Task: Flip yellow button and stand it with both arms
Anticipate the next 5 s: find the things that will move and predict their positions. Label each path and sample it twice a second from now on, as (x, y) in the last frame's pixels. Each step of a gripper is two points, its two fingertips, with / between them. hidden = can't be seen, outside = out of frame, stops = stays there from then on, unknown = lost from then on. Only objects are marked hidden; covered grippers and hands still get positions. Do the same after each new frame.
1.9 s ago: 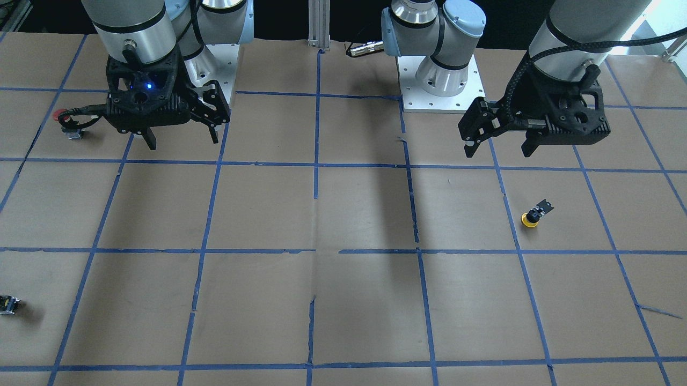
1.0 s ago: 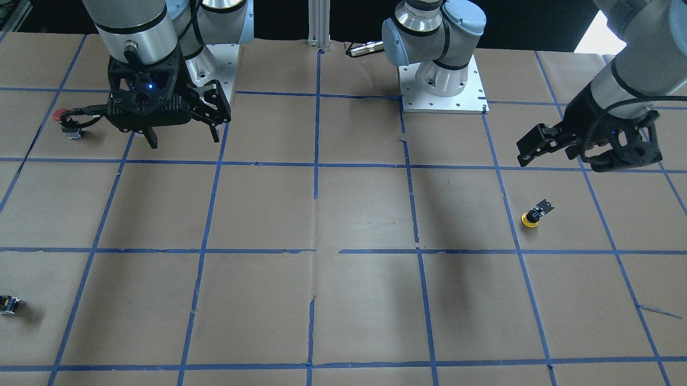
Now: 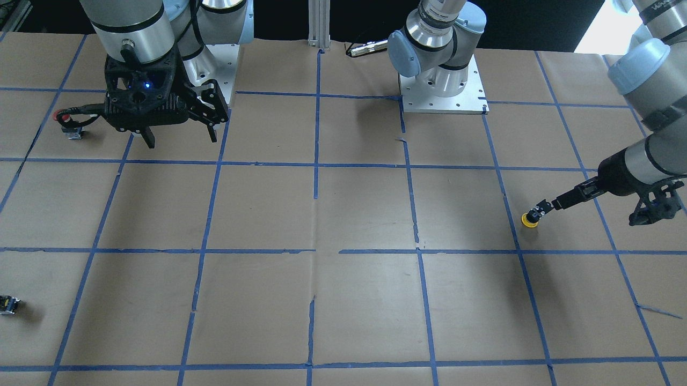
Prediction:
yellow push button: (537, 213) (537, 213) (537, 213) (539, 216) (544, 220) (510, 223) (443, 211) (363, 159) (344, 125) (325, 90) (313, 70)
robot's left gripper: (586, 189)/(556, 203) (571, 201)/(542, 215) (559, 206)/(533, 218) (552, 208)/(534, 216) (551, 213)/(539, 219) (545, 220)/(534, 224) (450, 217)/(443, 216) (375, 161)/(371, 153) (353, 118)/(353, 106) (341, 94)/(343, 78) (323, 80)/(324, 63)
robot's right gripper: (215, 141)/(159, 147) (212, 142)/(156, 147) (211, 142)/(155, 147) (211, 142)/(154, 147) (210, 142)/(154, 147) (209, 141)/(152, 146) (209, 138)/(152, 143) (194, 137)/(136, 143) (127, 121)/(82, 130) (90, 91)/(88, 114) (129, 64)/(149, 100)

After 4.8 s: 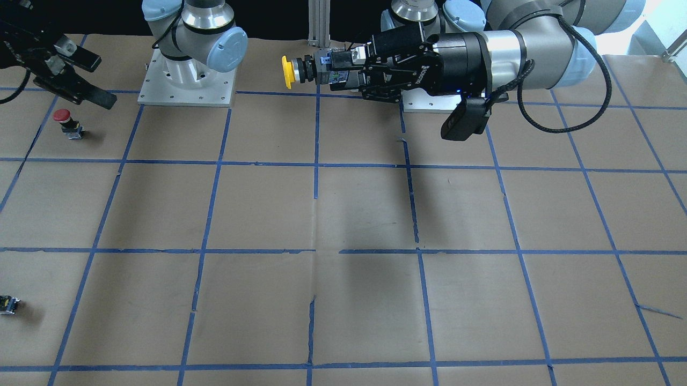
yellow push button: (315, 71) (312, 69) (309, 66) (308, 65) (308, 64) (309, 62) (309, 61) (306, 66) (302, 73) (299, 79) (232, 103)
robot's left gripper: (328, 83)/(329, 66) (322, 80)/(322, 63) (321, 81)/(322, 63) (321, 79)/(322, 60) (321, 79)/(322, 60) (321, 74)/(322, 55) (321, 75)/(322, 55) (321, 75)/(322, 56) (324, 86)/(326, 57) (334, 105)/(336, 68) (359, 179)/(343, 169)
robot's right gripper: (104, 73)/(119, 106) (161, 58)/(180, 93) (219, 41)/(236, 79) (249, 36)/(261, 73) (262, 32)/(272, 73) (278, 42)/(286, 80) (289, 42)/(293, 76) (296, 50)/(298, 69) (296, 51)/(297, 69) (293, 69)/(288, 86) (254, 108)/(241, 122)

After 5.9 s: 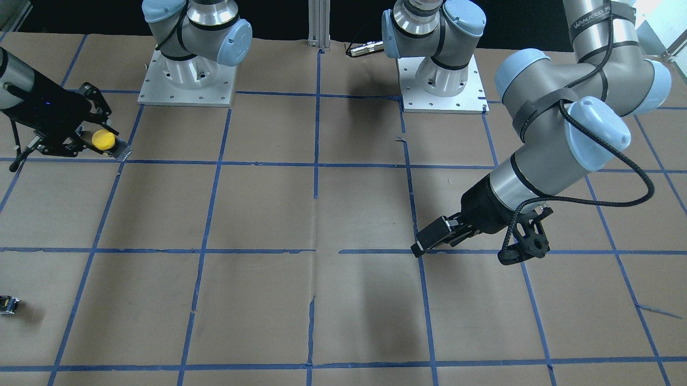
yellow push button: (112, 145) (86, 155) (60, 165) (41, 173) (39, 176) (38, 180) (37, 185) (36, 191) stops
robot's left gripper: (447, 243)/(415, 252) (494, 197)/(452, 204) (509, 168)/(465, 174) (519, 165)/(474, 172) (527, 170)/(481, 178) (531, 169)/(484, 177) (531, 169)/(484, 177) stops
robot's right gripper: (121, 137)/(108, 153) (69, 147)/(60, 164) (43, 156)/(42, 172) (33, 171)/(44, 181) (26, 174)/(42, 180) (31, 176)/(46, 181) (29, 186)/(43, 190) (19, 186)/(48, 195) outside/(25, 192) outside/(3, 200) (37, 164)/(43, 207)

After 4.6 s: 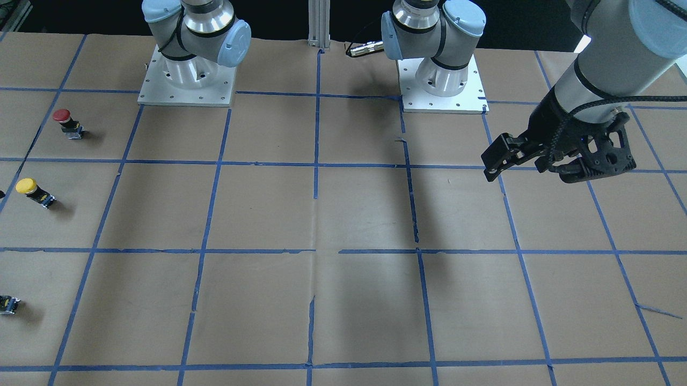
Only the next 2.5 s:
robot's right gripper: outside/(5, 201) (64, 165)/(60, 212) (111, 180)/(57, 222) (167, 181)/(107, 207) (212, 175)/(152, 191) (222, 161)/(163, 169)

